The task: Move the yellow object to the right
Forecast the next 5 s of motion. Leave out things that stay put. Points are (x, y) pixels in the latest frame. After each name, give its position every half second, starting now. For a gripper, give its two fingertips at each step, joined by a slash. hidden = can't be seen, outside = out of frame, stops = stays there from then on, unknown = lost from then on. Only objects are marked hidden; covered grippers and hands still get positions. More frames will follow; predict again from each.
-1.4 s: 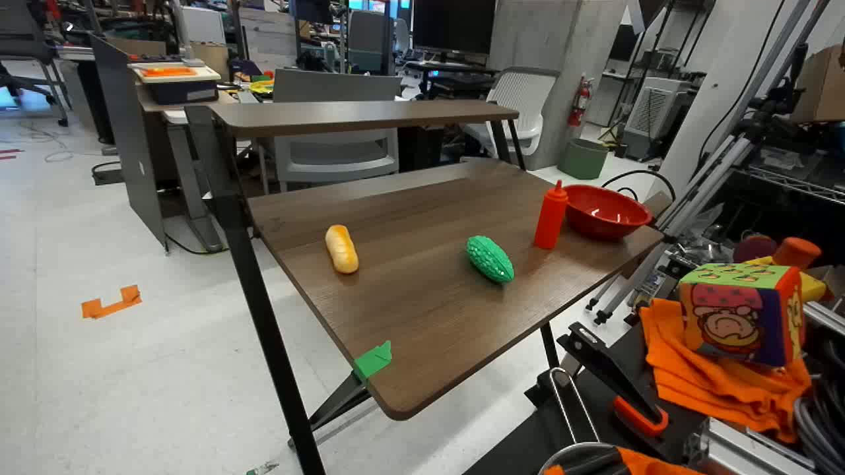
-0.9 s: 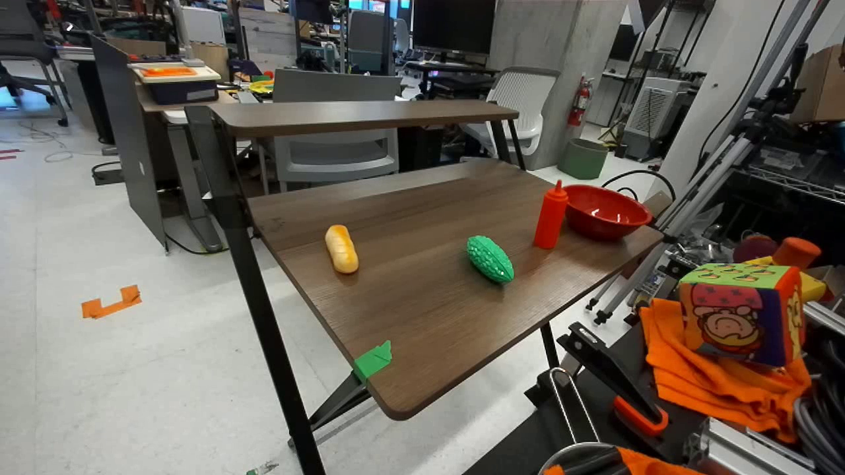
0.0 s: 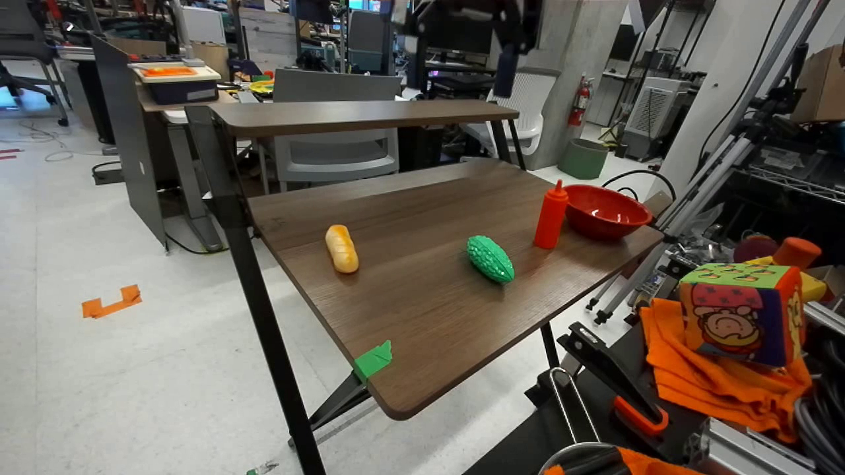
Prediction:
yellow bread roll: (342, 248) (342, 248) (342, 248) (342, 248) (342, 248) (334, 232) (350, 176) (432, 173) (477, 195) (490, 209) (490, 210)
gripper: (498, 97)/(419, 90) (429, 158)/(353, 159) (397, 185)/(326, 190) (380, 224)/(313, 237) (378, 244)/(323, 258) (352, 241)/(326, 248) (350, 173)/(323, 177) (452, 173)/(431, 177) (498, 202)/(481, 210) (502, 202)/(478, 214) (483, 158)/(440, 173)

